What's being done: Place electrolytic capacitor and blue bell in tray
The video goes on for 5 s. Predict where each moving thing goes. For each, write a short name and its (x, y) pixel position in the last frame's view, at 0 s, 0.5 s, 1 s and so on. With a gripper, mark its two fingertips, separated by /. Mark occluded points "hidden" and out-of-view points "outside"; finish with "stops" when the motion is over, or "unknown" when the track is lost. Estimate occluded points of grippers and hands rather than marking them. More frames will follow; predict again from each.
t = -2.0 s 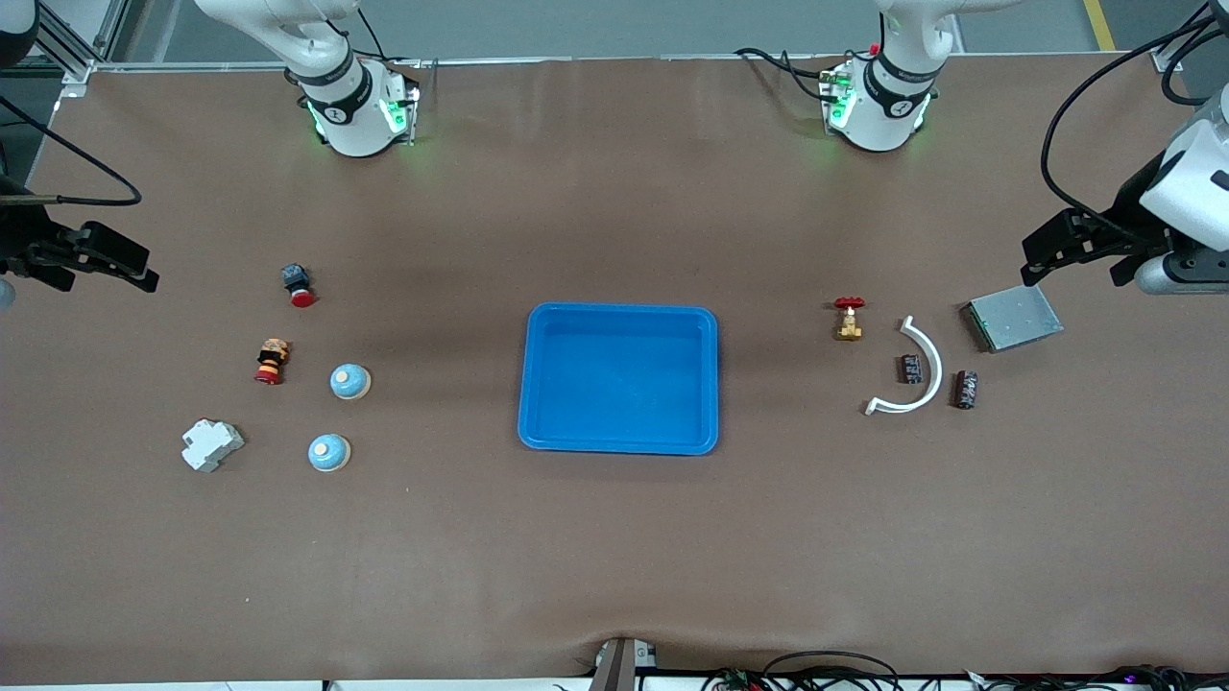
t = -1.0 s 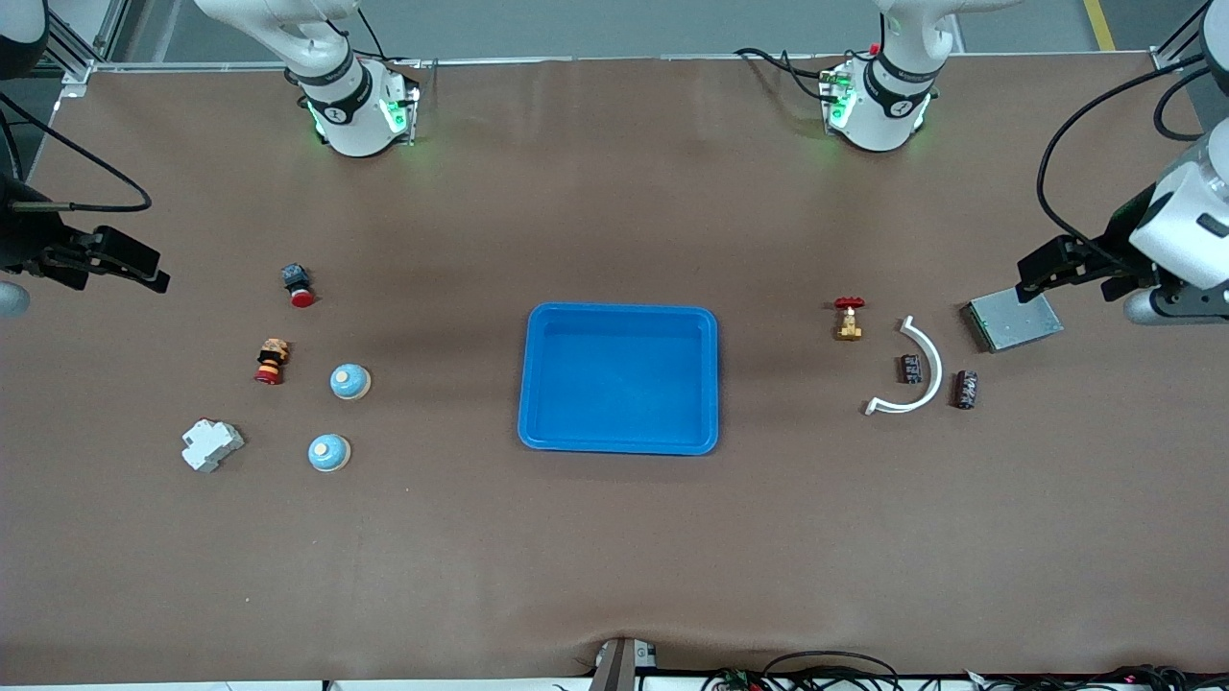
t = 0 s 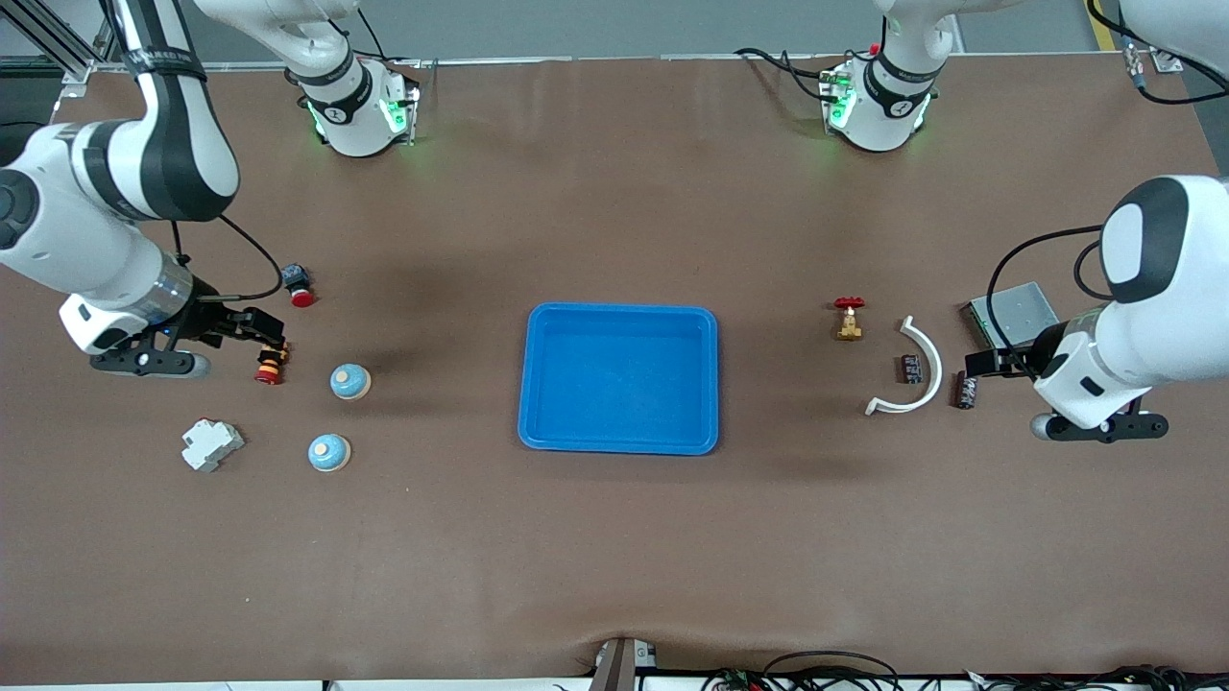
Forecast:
blue bell: (350, 380) (350, 380) (350, 380) (350, 380) (350, 380) (350, 380) (352, 381) (363, 382) (404, 377) (473, 360) (537, 337)
robot's left gripper: (971, 371)/(1035, 369) (967, 391)/(1031, 394) (954, 406)/(1015, 412) (969, 409)/(1027, 418) (965, 412)/(1020, 421) (953, 403)/(1006, 411) (955, 394)/(1007, 399) (951, 390)/(1002, 396) (950, 388)/(1001, 394) (946, 388)/(996, 393) (953, 388)/(981, 391)
robot's right gripper: (222, 342)/(280, 345) (263, 349)/(317, 353) (292, 367)/(342, 372) (309, 377)/(357, 381) (317, 380)/(364, 384) (321, 381)/(367, 385) (331, 382)/(367, 385) (341, 383)/(373, 387) (374, 379)/(407, 386) (468, 349)/(500, 363) (530, 319)/(560, 336)

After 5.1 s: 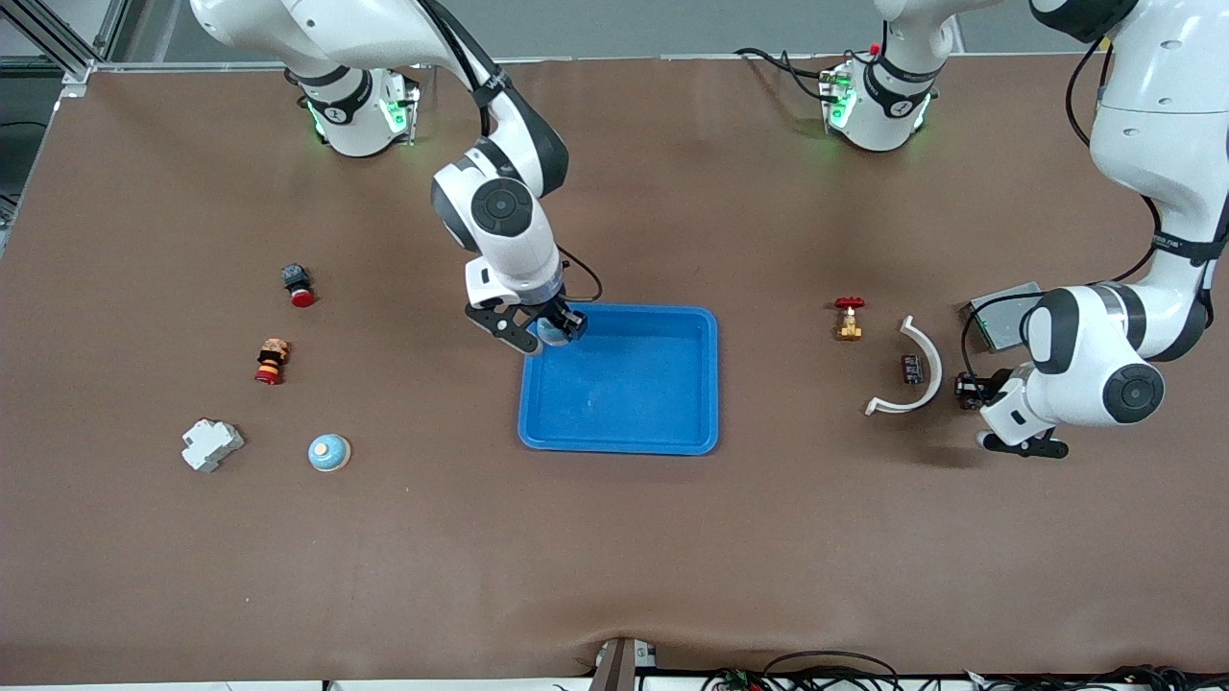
blue bell: (555, 330) (566, 341) (568, 349) stops
black electrolytic capacitor: (966, 390) (970, 401) (975, 418) (893, 430) (799, 412) (718, 380) (688, 363) hidden hidden hidden hidden
robot's left gripper: (957, 389)/(976, 391) (970, 402)/(988, 404) (970, 420)/(990, 418) (890, 436)/(908, 426) (803, 411)/(819, 400) (722, 369)/(739, 358) (695, 352)/(710, 342) (681, 337)/(696, 328) stops
robot's right gripper: (539, 317)/(569, 335) (553, 334)/(581, 351) (555, 338)/(583, 355) (561, 342)/(588, 360) (556, 347)/(583, 365) (555, 345)/(592, 372) (557, 338)/(598, 366) (508, 358)/(556, 380) (430, 387)/(482, 401) (360, 407)/(414, 413) (299, 434)/(355, 433)

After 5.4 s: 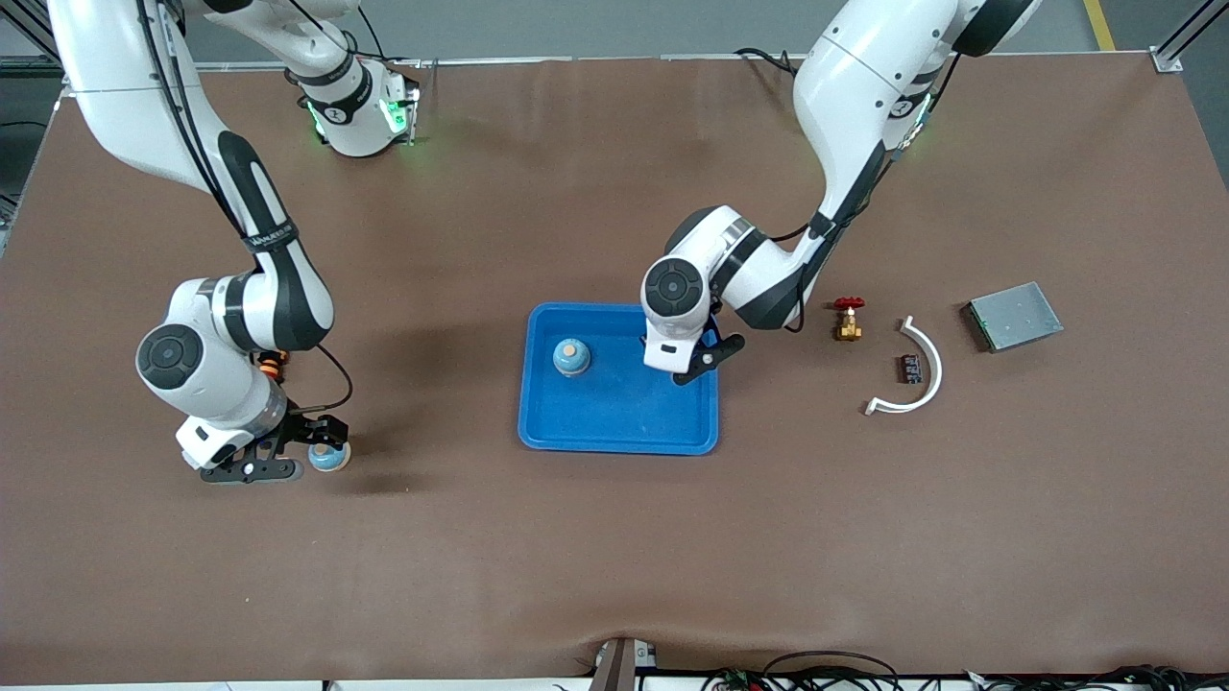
blue bell: (328, 453) (328, 453) (328, 453) (328, 453) (332, 455) (358, 455) (417, 445) (479, 431) (516, 423) (553, 416) (560, 410)
robot's left gripper: (665, 340)/(697, 319) (704, 339)/(755, 319) (806, 351)/(867, 342) (893, 380)/(952, 378) (887, 387)/(942, 386) (875, 383)/(927, 383) (874, 378)/(925, 377) (871, 369)/(921, 367) (877, 368)/(926, 365) (874, 366)/(923, 363) (887, 369)/(905, 368)
robot's right gripper: (283, 448)/(337, 445) (292, 454)/(345, 451) (292, 453)/(343, 451) (298, 455)/(348, 452) (313, 457)/(347, 456) (334, 455)/(368, 457) (413, 434)/(449, 442) (462, 417)/(496, 429) (509, 404)/(542, 419) (540, 404)/(571, 421) (548, 401)/(577, 416)

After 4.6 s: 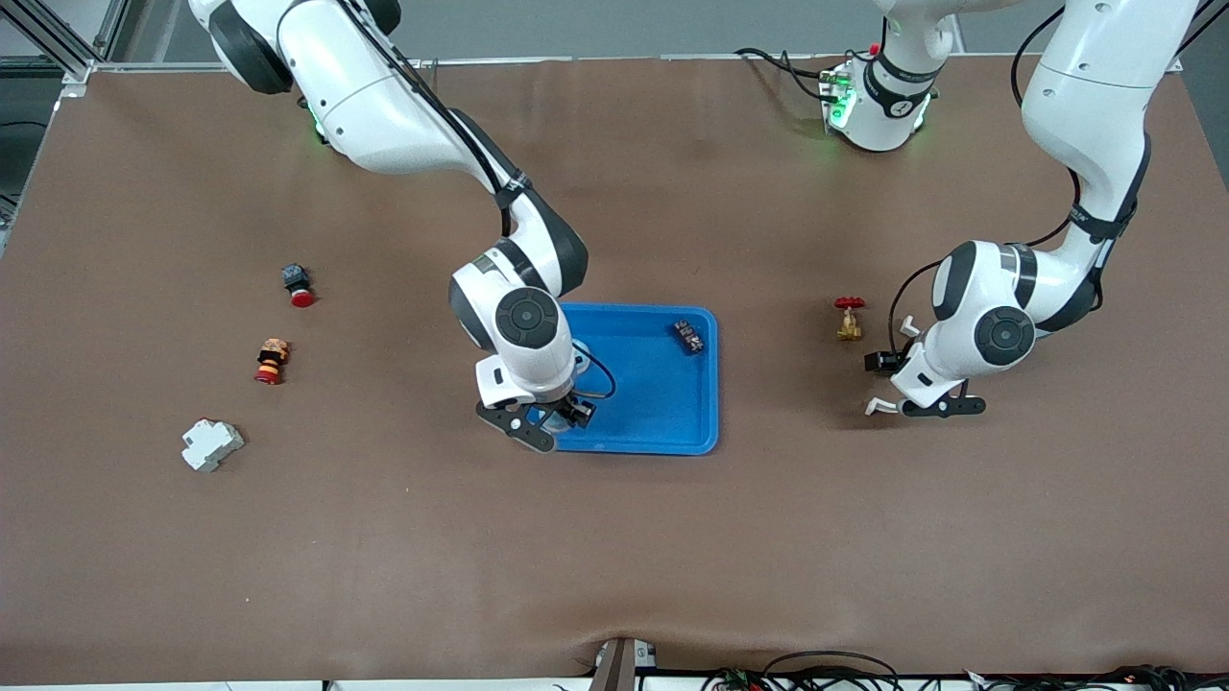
black electrolytic capacitor: (910, 369) (903, 371) (895, 374) (843, 387) (775, 394) (723, 396) (692, 397) (674, 397) hidden hidden hidden
robot's left gripper: (875, 366)/(922, 363) (887, 369)/(905, 368) (892, 377)/(910, 375) (847, 388)/(866, 383) (778, 389)/(796, 380) (728, 393)/(745, 383) (691, 391)/(708, 382) (676, 399)/(692, 390) (672, 397)/(687, 389) (671, 399)/(688, 390) (656, 406)/(699, 382)
robot's right gripper: (542, 404)/(573, 420) (548, 399)/(578, 415) (548, 398)/(577, 414) (548, 399)/(577, 414) (543, 395)/(580, 416) (539, 386)/(582, 410) (519, 391)/(566, 415) (418, 421)/(473, 438) (334, 437)/(394, 448) (267, 441)/(330, 445) (213, 426)/(281, 426)

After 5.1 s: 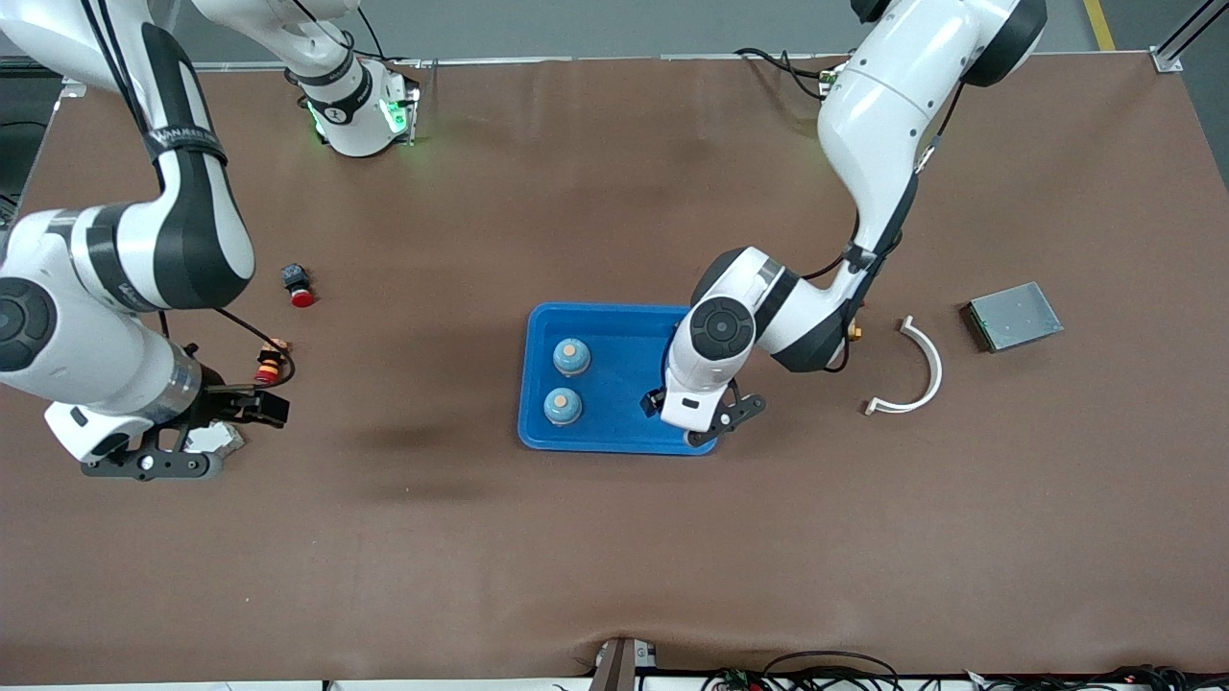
robot's left gripper: (658, 406)/(703, 381) (725, 399)/(777, 375) (838, 392)/(899, 376) (929, 377)/(993, 372) (1008, 354)/(1077, 351) (1026, 332)/(1105, 332) (1029, 332)/(1108, 329) (996, 328)/(1078, 328) (1011, 330)/(1093, 328) (1026, 332)/(1107, 328) (1008, 301)/(1088, 298)
robot's right gripper: (211, 420)/(278, 421) (168, 372)/(237, 374) (99, 319)/(171, 324) (90, 298)/(163, 303) (82, 286)/(159, 290) (74, 286)/(154, 287) (75, 286)/(156, 287) (80, 285)/(157, 287) stops

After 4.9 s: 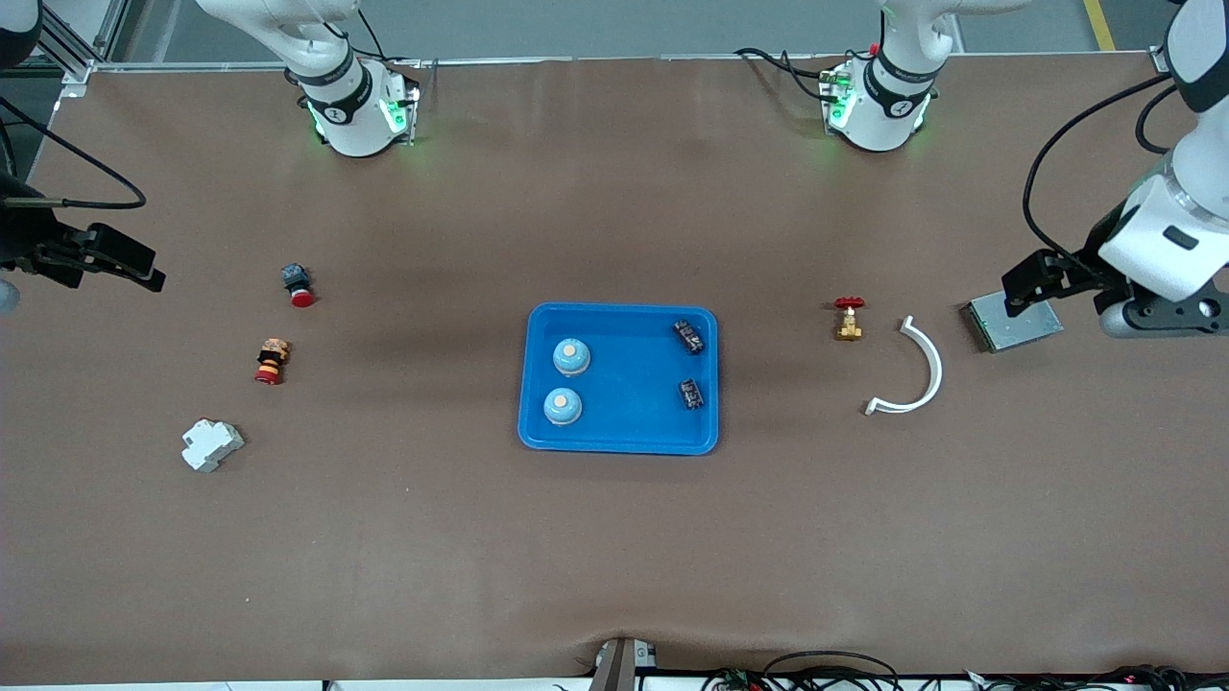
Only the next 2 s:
robot's left gripper: (1010, 311)/(1091, 309) (1032, 303)/(1110, 298) (1050, 297)/(1130, 292) stops

